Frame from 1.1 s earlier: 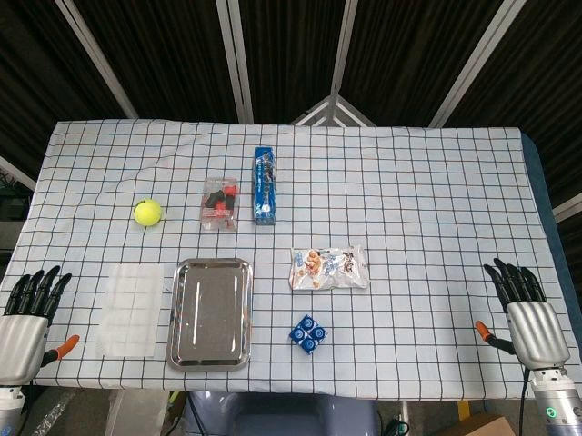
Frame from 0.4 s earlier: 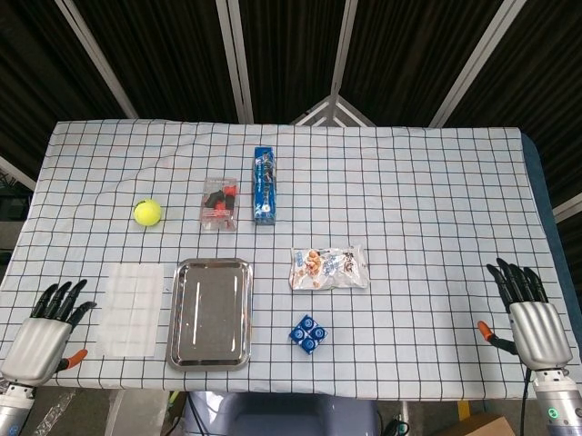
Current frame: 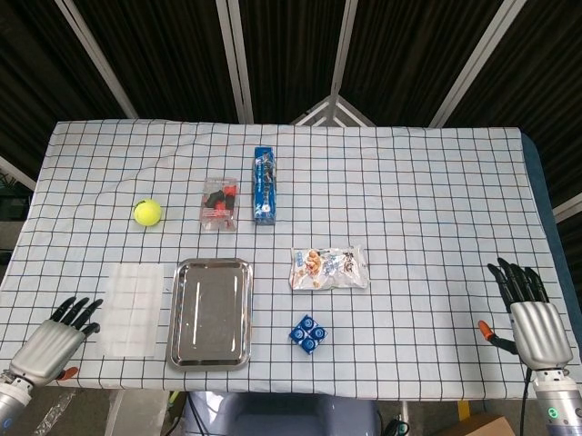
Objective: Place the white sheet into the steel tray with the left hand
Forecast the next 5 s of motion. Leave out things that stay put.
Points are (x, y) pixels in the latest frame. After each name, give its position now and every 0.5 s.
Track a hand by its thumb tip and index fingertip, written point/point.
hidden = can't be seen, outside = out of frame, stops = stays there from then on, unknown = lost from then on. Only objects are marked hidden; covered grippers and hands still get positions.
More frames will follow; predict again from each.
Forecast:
white sheet: (131, 310) (131, 310) (132, 308) (133, 302) (143, 298) (193, 298) (208, 316) (202, 312) (215, 314) stops
left robot hand: (77, 369)/(98, 329) (78, 357)/(102, 319) (98, 351)/(122, 320) (114, 341)/(133, 319) (131, 322)/(143, 305) (180, 303)/(190, 290) (197, 342)/(210, 330) (195, 345)/(207, 331) (205, 353)/(218, 341) (203, 352)/(218, 338) (194, 350)/(221, 326)

